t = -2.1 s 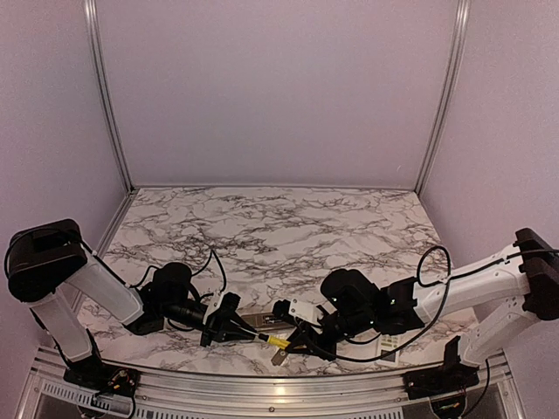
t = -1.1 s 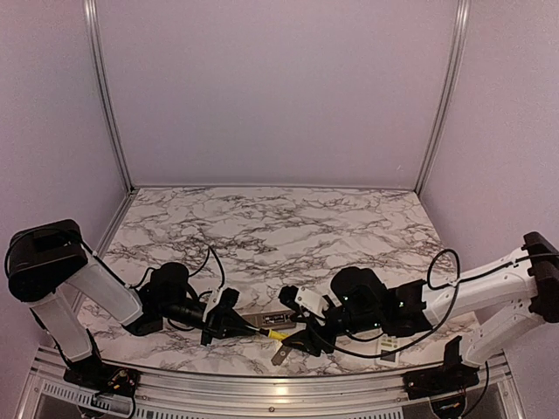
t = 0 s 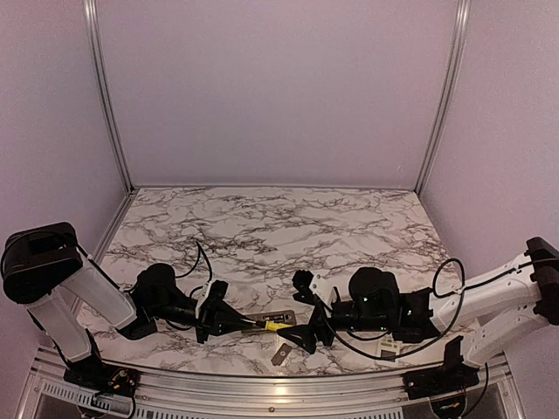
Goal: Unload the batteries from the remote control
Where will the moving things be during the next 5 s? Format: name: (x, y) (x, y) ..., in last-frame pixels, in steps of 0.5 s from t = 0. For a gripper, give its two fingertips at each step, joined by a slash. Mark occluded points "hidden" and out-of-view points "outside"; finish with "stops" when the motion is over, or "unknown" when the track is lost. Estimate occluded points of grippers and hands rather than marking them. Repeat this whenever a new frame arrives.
yellow-handled screwdriver: (273, 326) (271, 323) (268, 323) (267, 323) (263, 322) (262, 319) (263, 312) (276, 289) stops
robot's left gripper: (251, 323)/(251, 325) (249, 321)/(249, 323) (246, 322)/(246, 323) (245, 322)/(245, 323) (241, 323)/(241, 324) (235, 324)/(235, 325) (239, 315)/(239, 316) (253, 292)/(253, 293) stops
robot's right gripper: (278, 332)/(295, 298) (279, 323)/(295, 291) (272, 320)/(289, 288) (268, 320)/(283, 290) (258, 327)/(267, 299) (252, 326)/(260, 299) (253, 319)/(264, 288) (266, 301)/(276, 271) (269, 308)/(273, 279) (267, 300)/(267, 283) (266, 296)/(267, 286)

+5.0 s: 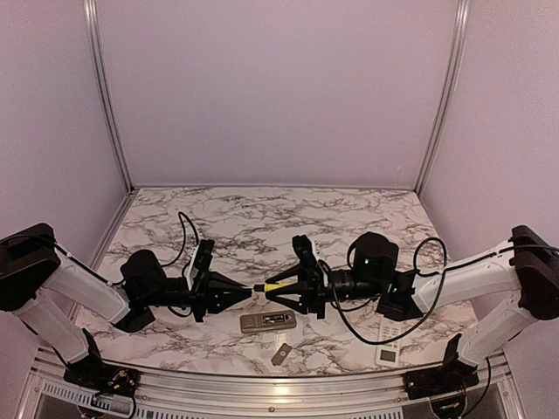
yellow-handled screwdriver: (274, 288) (278, 286) (286, 282) (310, 272) (319, 275) (321, 277) (323, 278) (323, 278) (324, 280) (325, 283) (326, 284)
robot's left gripper: (251, 292)/(251, 293) (250, 291)/(250, 295) (243, 271)/(246, 301) (226, 265)/(244, 295) (231, 281)/(244, 314) (244, 297)/(250, 330) (253, 307)/(257, 335) (257, 315)/(259, 332) (256, 312)/(258, 330) (258, 307)/(261, 326) (258, 306)/(261, 326)
robot's right gripper: (266, 296)/(267, 285) (265, 292)/(266, 287) (278, 285)/(280, 281) (306, 273)/(309, 270) (315, 275)/(319, 272) (316, 277)/(319, 274) (319, 279)/(322, 276) (319, 279)/(323, 277) (319, 279)/(323, 277) (320, 282)/(323, 279) (322, 285)/(326, 282)

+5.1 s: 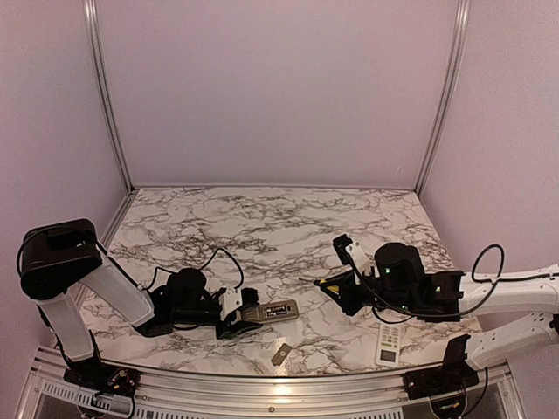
yellow-handled screwdriver: (326, 285) (330, 284) (332, 283) (332, 282) (327, 285) (319, 291) (316, 298) (309, 302) stops
grey remote control: (270, 312) (266, 304) (262, 295) (263, 296) (269, 302) stops
small black battery: (277, 312) (274, 304) (269, 294) (271, 294) (277, 301) stops
robot's left gripper: (258, 306)/(261, 325) (254, 303)/(258, 322) (244, 289)/(251, 307) (252, 288)/(257, 306) (258, 300)/(263, 319) stops
robot's right gripper: (322, 285)/(326, 283) (326, 285)/(330, 282) (328, 283)/(332, 280) (327, 280)/(331, 278) (321, 284)/(325, 282) (313, 292)/(317, 290) (310, 298)/(314, 296) (304, 306)/(308, 304) stops

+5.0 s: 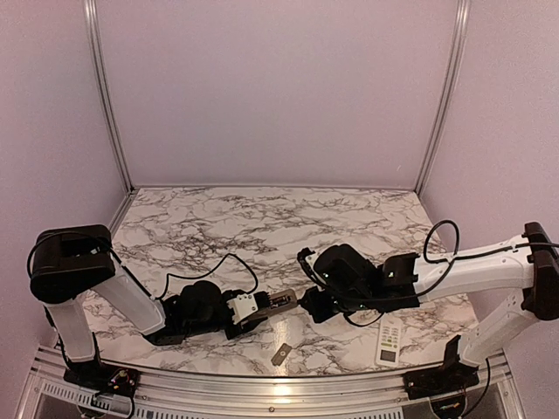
robot's right gripper: (302, 303)/(306, 301) (299, 306)/(304, 304) (294, 308)/(298, 306) (292, 309)/(296, 307) (291, 311)/(295, 308) (303, 302)/(307, 299) (309, 303)/(314, 300) (312, 306)/(316, 303) (311, 308)/(316, 305) (307, 304)/(311, 301) (303, 306)/(308, 303)

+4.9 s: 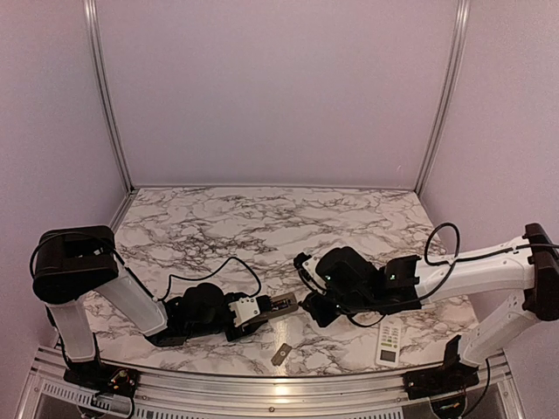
yellow-handled screwdriver: (308, 304) (307, 305) (306, 304) (300, 303) (291, 303) (298, 302) (301, 301) (303, 300) (301, 301) (304, 301) (306, 303)
small black battery: (279, 306) (279, 306) (279, 305) (277, 302) (274, 299) (278, 303) (280, 302) (280, 302) (280, 302) (281, 303) (286, 315)
robot's right gripper: (303, 306)/(308, 303) (303, 307)/(307, 304) (302, 307)/(306, 304) (297, 305)/(301, 302) (282, 307)/(286, 304) (291, 302)/(295, 299) (298, 300)/(302, 297) (299, 299)/(303, 296) (297, 301)/(301, 298) stops

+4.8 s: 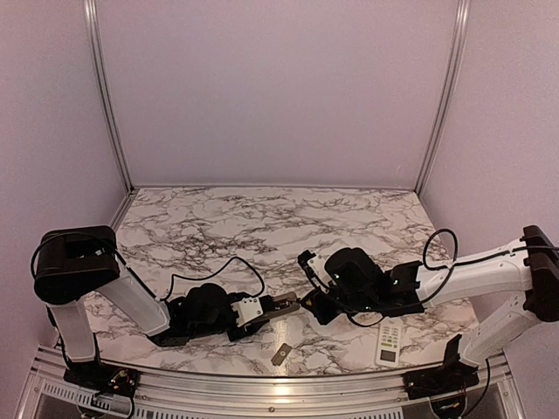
yellow-handled screwdriver: (307, 302) (305, 304) (305, 304) (304, 308) (308, 311) (311, 312) (309, 316) stops
grey remote control: (275, 308) (275, 308) (275, 308) (276, 311) (278, 317) stops
small black battery: (283, 305) (291, 334) (296, 343) stops
robot's left gripper: (260, 302)/(267, 321) (260, 302)/(267, 321) (261, 302)/(267, 321) (262, 303)/(268, 322) (266, 310)/(270, 330) (267, 312)/(271, 331) stops
robot's right gripper: (301, 303)/(306, 300) (296, 304)/(300, 302) (297, 305)/(301, 302) (296, 310)/(300, 306) (300, 315)/(302, 310) (304, 317)/(306, 312) (303, 321)/(304, 315) (303, 327)/(305, 322) (304, 324)/(305, 319) (304, 320)/(306, 314) (302, 320)/(303, 314)

